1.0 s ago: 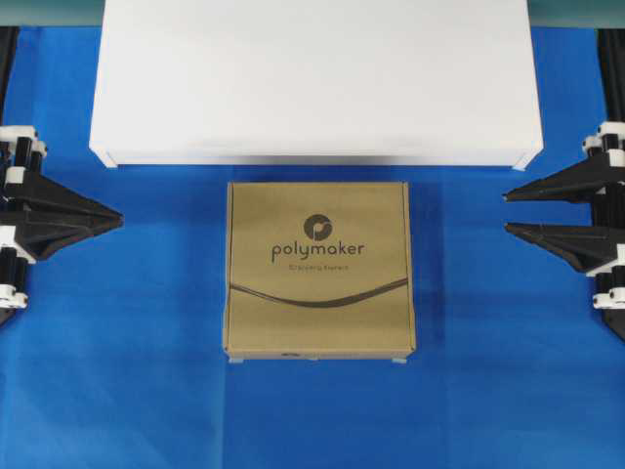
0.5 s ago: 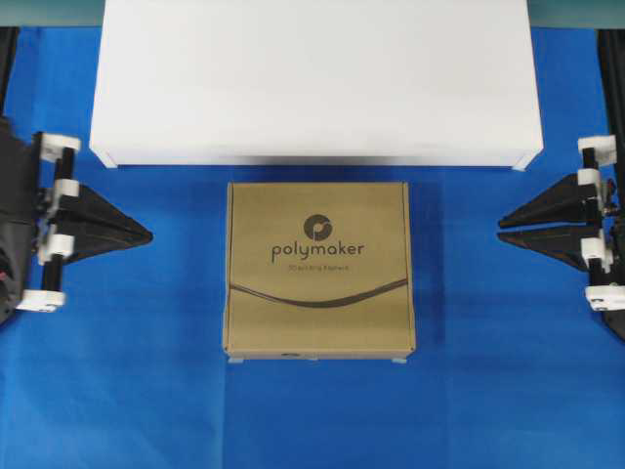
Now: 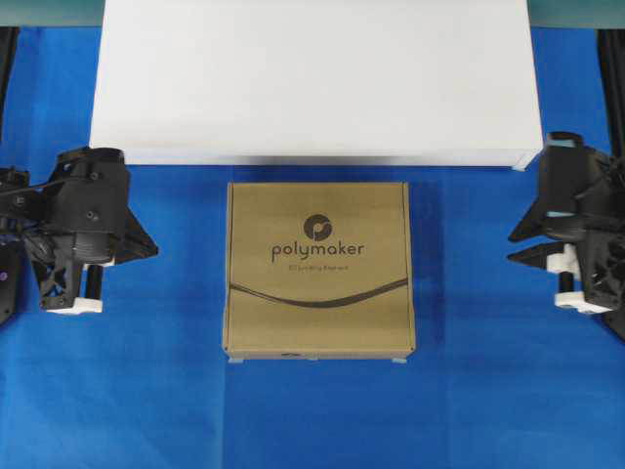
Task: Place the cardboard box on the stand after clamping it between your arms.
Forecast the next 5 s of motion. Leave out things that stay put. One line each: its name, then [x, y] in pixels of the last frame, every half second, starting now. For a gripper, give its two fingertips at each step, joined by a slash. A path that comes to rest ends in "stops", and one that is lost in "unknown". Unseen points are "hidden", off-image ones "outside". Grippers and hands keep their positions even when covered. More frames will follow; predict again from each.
brown cardboard box: [318, 270] [318, 270] [318, 270] [318, 270] [320, 268] [325, 262] [328, 251] [327, 233] [330, 178] [332, 131] [336, 101]
robot's left gripper: [164, 244]/[163, 251] [179, 212]/[174, 281] [211, 231]/[206, 293] [233, 234]/[229, 295] [248, 232]/[244, 292] [256, 226]/[252, 288] [255, 199]/[251, 271] [250, 184]/[247, 257] [258, 117]/[259, 189] [255, 70]/[262, 138] [266, 53]/[273, 121]
robot's right gripper: [503, 251]/[503, 245] [493, 285]/[498, 221] [438, 288]/[444, 230] [401, 286]/[406, 228] [392, 286]/[394, 228] [395, 282]/[398, 222] [415, 272]/[416, 204] [416, 263]/[418, 194] [416, 209]/[420, 144] [412, 160]/[419, 95] [412, 128]/[419, 64]

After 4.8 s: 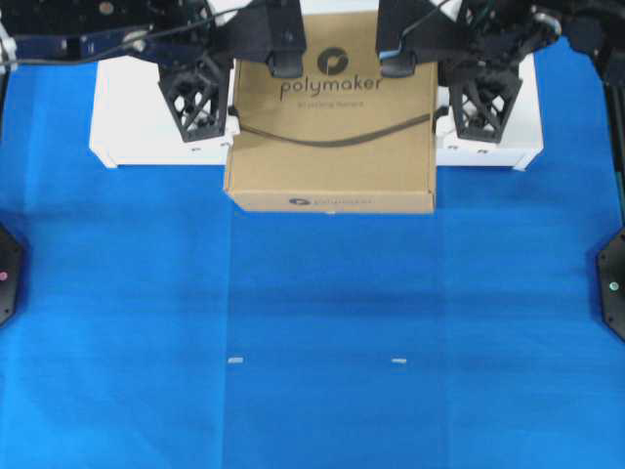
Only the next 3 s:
brown cardboard box: [333, 113] [339, 87] [329, 54] [323, 45] [322, 44] [321, 51] [320, 58]
robot's left gripper: [257, 63]/[266, 128] [270, 32]/[278, 99] outside/[274, 59] outside/[273, 40] outside/[272, 44] outside/[265, 56] outside/[244, 60]
robot's right gripper: [409, 139]/[417, 74] [414, 114]/[420, 51] [402, 79]/[409, 20] [395, 71]/[402, 13] [391, 66]/[396, 10] [395, 76]/[402, 23] [403, 71]/[414, 18]

